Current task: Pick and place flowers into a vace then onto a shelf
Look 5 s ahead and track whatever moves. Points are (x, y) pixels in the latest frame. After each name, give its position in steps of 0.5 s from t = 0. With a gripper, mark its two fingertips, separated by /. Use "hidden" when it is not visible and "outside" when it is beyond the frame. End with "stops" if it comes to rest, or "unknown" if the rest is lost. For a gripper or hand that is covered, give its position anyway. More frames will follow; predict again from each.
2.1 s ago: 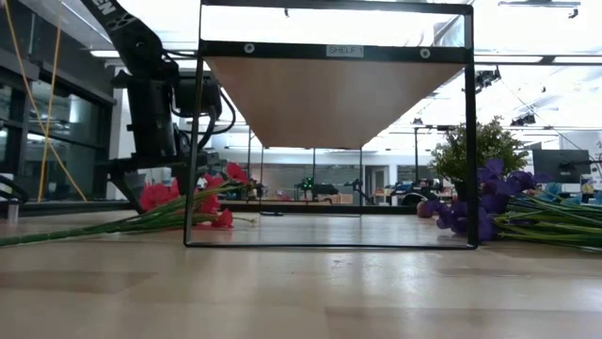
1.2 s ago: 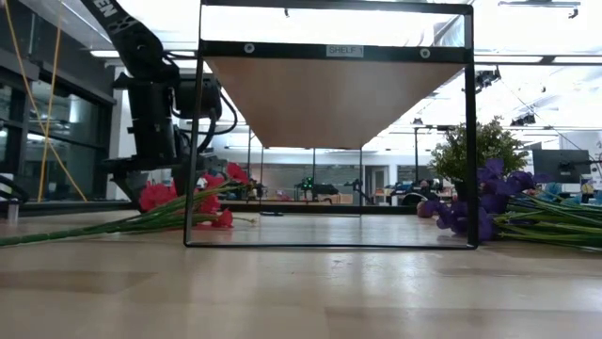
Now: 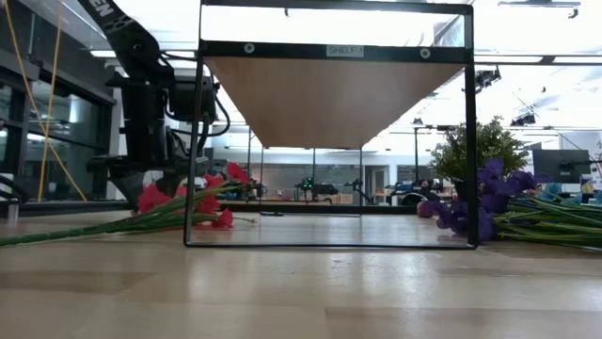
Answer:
pink-red flower bunch: (155, 205) (151, 203) (149, 187) (158, 131) (167, 60) hidden hidden hidden hidden hidden hidden
robot's left gripper: (148, 214)/(173, 215) (156, 213)/(161, 214) (156, 198)/(161, 198) (167, 138)/(171, 136) (190, 46)/(192, 42) outside outside outside outside outside outside

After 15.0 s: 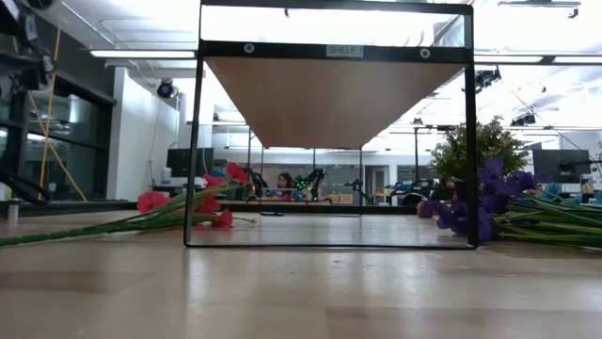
robot's left gripper: outside (137, 61)/(135, 15) (129, 122)/(138, 89) (133, 160)/(146, 137) (150, 155)/(164, 128) (131, 163)/(153, 134) (100, 196)/(128, 173) (107, 194)/(138, 167) (127, 202)/(155, 176) (128, 234)/(157, 212) (122, 238)/(152, 222)

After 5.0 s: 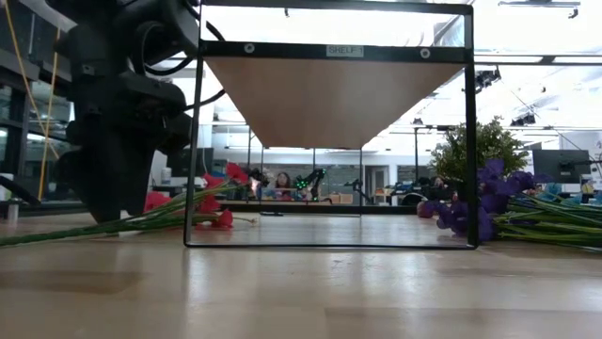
red flower bunch with long green stems: (162, 213) (162, 213) (158, 214) (157, 211) (146, 197) (132, 155) (147, 73) (172, 13) hidden hidden hidden
robot's left gripper: (122, 238)/(152, 222) (116, 239)/(146, 228) (107, 239)/(133, 234) (107, 238)/(118, 237) (104, 230)/(107, 230) (106, 163)/(109, 163) (140, 81)/(144, 80) outside outside outside outside

